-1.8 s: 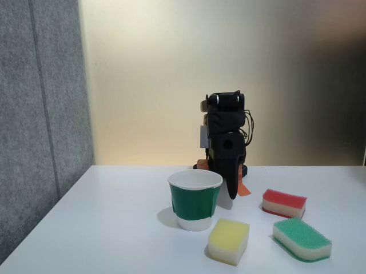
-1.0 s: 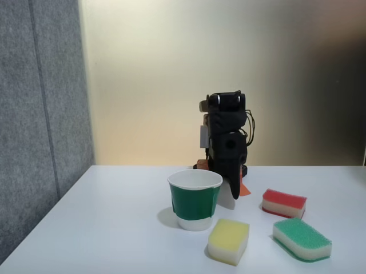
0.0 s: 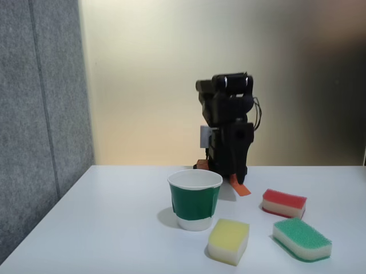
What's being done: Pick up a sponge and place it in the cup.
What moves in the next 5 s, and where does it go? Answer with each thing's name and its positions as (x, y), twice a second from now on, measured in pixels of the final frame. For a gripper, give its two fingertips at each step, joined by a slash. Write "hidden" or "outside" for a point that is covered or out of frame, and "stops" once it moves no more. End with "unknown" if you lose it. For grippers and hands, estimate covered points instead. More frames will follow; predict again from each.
black robot gripper: (241, 184)/(240, 182) (280, 178)/(271, 176) (293, 179)/(276, 178) (296, 189)/(279, 184) (297, 204)/(278, 196) (296, 212)/(287, 203) (291, 189)/(286, 184) (288, 170)/(283, 165) (290, 179)/(258, 151) (293, 191)/(252, 159) (293, 202)/(254, 174)

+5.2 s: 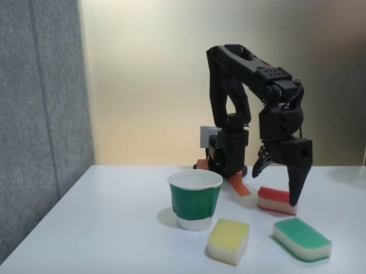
red and white sponge: (278, 201) (279, 200) (287, 189) (291, 152) (252, 144) (219, 154) (207, 161) (201, 169) (195, 186) (196, 195) (197, 196)
black robot gripper: (293, 206)/(254, 177) (291, 210)/(267, 190) (292, 196)/(286, 189) (297, 160)/(291, 154) (257, 153)/(253, 147) (223, 163)/(221, 156) (211, 169)/(209, 163) (206, 171)/(201, 163) (203, 172)/(191, 163) (209, 162)/(205, 159) (224, 165)/(223, 163)

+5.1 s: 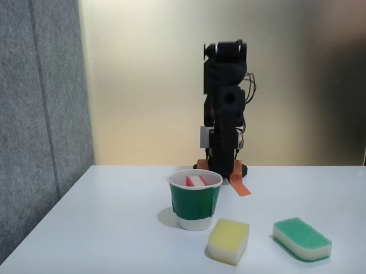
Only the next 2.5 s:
black robot gripper: (228, 167)/(226, 164) (237, 171)/(235, 169) (239, 180)/(237, 178) (246, 183)/(243, 181) (241, 195)/(239, 192) (239, 199)/(237, 196)

